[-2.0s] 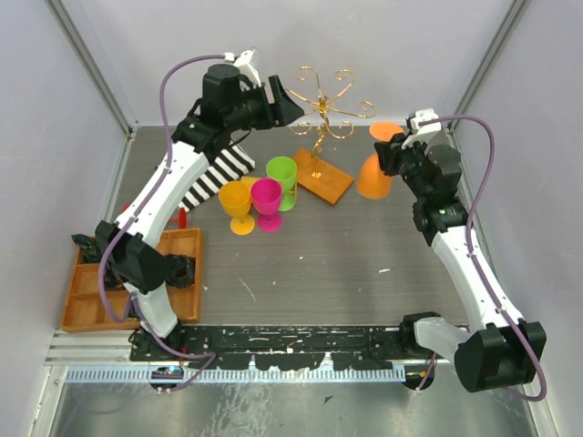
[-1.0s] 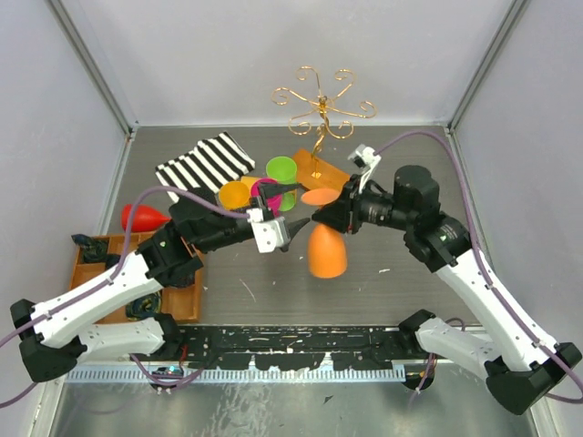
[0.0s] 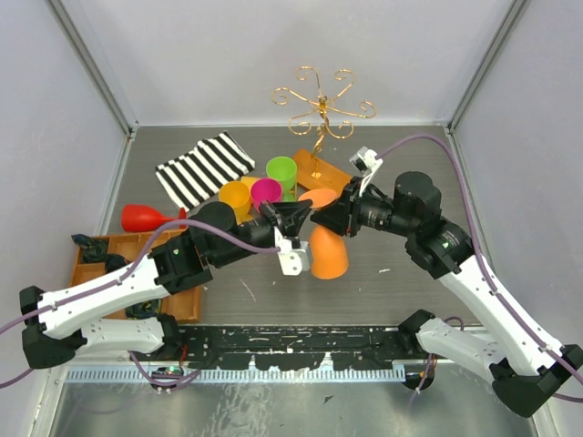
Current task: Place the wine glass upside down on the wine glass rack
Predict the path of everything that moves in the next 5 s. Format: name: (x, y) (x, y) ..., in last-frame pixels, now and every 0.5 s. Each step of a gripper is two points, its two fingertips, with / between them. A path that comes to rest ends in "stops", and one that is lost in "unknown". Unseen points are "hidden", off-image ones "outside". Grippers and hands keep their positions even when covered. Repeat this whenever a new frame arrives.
orange plastic wine glass: (326, 238) (329, 234) (332, 229) (331, 230) (330, 231) (336, 227) (346, 221) (347, 222) (348, 225) (351, 225) (354, 227)
robot's left gripper: (312, 203)/(312, 203) (313, 202)/(313, 202) (314, 200)/(314, 200) (315, 200)/(315, 200) (313, 191)/(317, 207) (301, 171)/(313, 198) (277, 122)/(304, 143) (258, 109)/(282, 113) (259, 98)/(276, 99) (261, 101)/(278, 101) (284, 91)/(298, 97)
robot's right gripper: (313, 217)/(315, 214) (308, 218)/(316, 210) (313, 212)/(320, 205) (317, 210)/(319, 207) (319, 207)/(322, 205) (328, 205)/(331, 203) (347, 195)/(350, 194) (347, 196)/(351, 195) (348, 199)/(352, 198) (352, 200)/(355, 199) (355, 201)/(359, 200)

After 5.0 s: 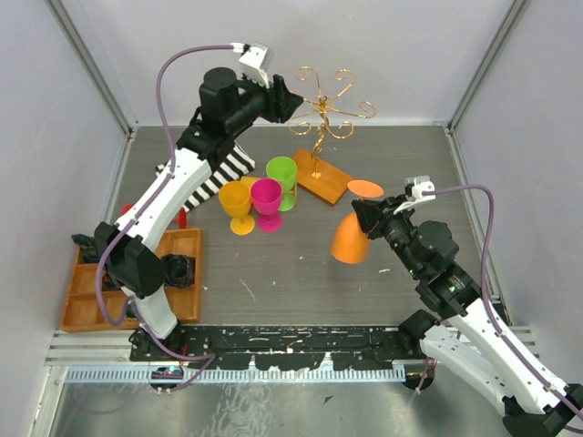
orange plastic wine glass: (354, 227) (355, 228) (356, 229) (357, 229) (360, 218) (364, 189) (364, 167) (356, 158) (349, 150) stops
robot's left gripper: (287, 91)/(301, 97) (312, 90)/(320, 96) (317, 90)/(324, 96) (322, 95)/(326, 98) (324, 99)/(324, 99) stops
robot's right gripper: (355, 201)/(359, 200) (357, 203)/(361, 202) (358, 204)/(362, 203) (359, 204)/(363, 203) (360, 198)/(364, 198) (372, 167)/(377, 166) (362, 141)/(366, 140) (352, 135)/(356, 133) (347, 131)/(350, 129) (343, 130)/(347, 128) (340, 130)/(343, 128)

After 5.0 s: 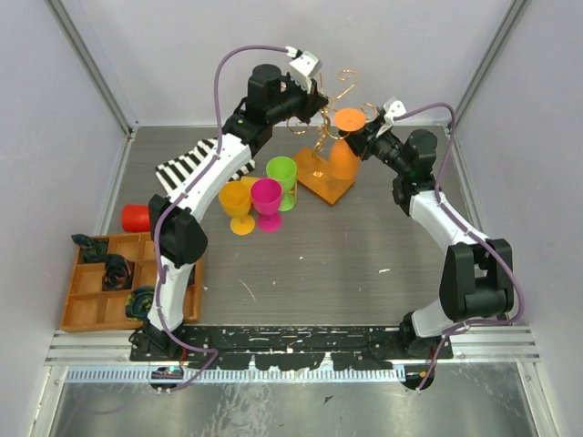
orange plastic wine glass: (345, 147) (343, 150) (342, 149) (339, 152) (343, 153) (353, 162) (366, 180) (366, 197) (355, 215) (332, 233) (326, 236)
robot's left gripper: (326, 99)/(326, 100) (329, 101)/(330, 101) (329, 100)/(329, 100) (330, 100)/(330, 100) (331, 101)/(331, 101) (331, 100)/(332, 102) (326, 95)/(341, 107) (312, 76)/(333, 94) (298, 156)/(307, 181) (309, 184)/(313, 207) (313, 197)/(313, 199)
robot's right gripper: (339, 131)/(342, 128) (333, 136)/(336, 133) (333, 132)/(335, 130) (329, 136)/(331, 133) (334, 136)/(336, 133) (345, 142)/(349, 140) (364, 161)/(368, 159) (368, 175)/(372, 174) (349, 193)/(351, 191) (314, 216)/(316, 213) (311, 216)/(313, 213)

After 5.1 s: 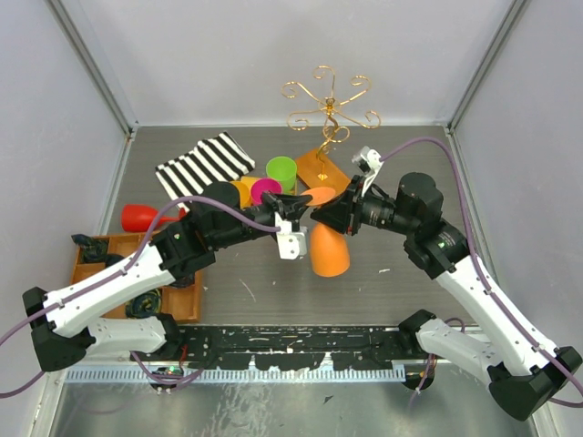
orange plastic wine glass: (327, 236) (329, 233) (327, 231) (325, 229) (325, 228) (325, 228) (324, 228) (323, 230) (325, 231) (346, 222) (360, 227)
robot's left gripper: (312, 199)/(312, 199) (312, 197)/(312, 197) (309, 194)/(309, 194) (307, 194)/(307, 194) (307, 196)/(307, 196) (305, 195)/(305, 195) (305, 195)/(305, 195) (305, 195)/(305, 195) (304, 191)/(306, 201) (279, 149)/(291, 167) (271, 134)/(295, 155)
robot's right gripper: (312, 215)/(314, 212) (314, 216)/(326, 203) (323, 226)/(344, 208) (327, 226)/(350, 217) (322, 218)/(339, 207) (316, 210)/(326, 201) (309, 207)/(315, 201) (310, 205)/(311, 205) (314, 205)/(316, 203) (342, 192)/(344, 192) (361, 198)/(363, 198)

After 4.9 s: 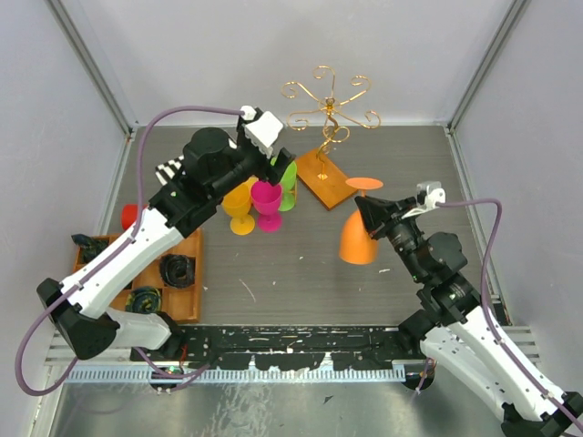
orange plastic wine glass: (360, 226) (359, 233) (365, 227) (369, 214) (362, 210) (362, 205) (354, 185) (355, 169) (352, 159) (344, 157) (335, 158)
robot's left gripper: (273, 133)/(295, 154) (257, 122)/(285, 137) (265, 119)/(286, 120) (284, 111)/(291, 108) (288, 111)/(293, 109) (287, 117)/(292, 115) stops
robot's right gripper: (359, 196)/(362, 196) (358, 204)/(360, 204) (367, 199)/(369, 199) (374, 190)/(376, 190) (365, 185)/(367, 185) (364, 181)/(367, 181) (352, 162)/(355, 161) (362, 138)/(364, 137) (348, 135)/(351, 134) (339, 134)/(341, 133) (329, 136)/(331, 135)

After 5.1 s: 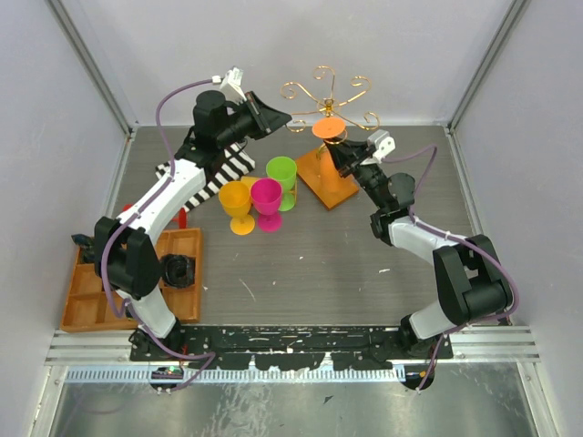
robot's left gripper: (289, 118)/(289, 117) (289, 118)/(289, 118) (288, 118)/(289, 118) (288, 118)/(288, 118) (288, 118)/(289, 118) (286, 121)/(293, 119) (280, 120)/(290, 118) (214, 155)/(234, 154) (188, 208)/(219, 205) (194, 210)/(223, 208) (205, 195)/(226, 193)
robot's right gripper: (327, 137)/(329, 136) (327, 143)/(329, 141) (340, 141)/(342, 140) (337, 136)/(340, 135) (336, 143)/(351, 137) (350, 171)/(369, 163) (357, 189)/(376, 182) (356, 203)/(373, 201) (343, 219)/(367, 223) (345, 222)/(372, 229) (343, 232)/(370, 238)

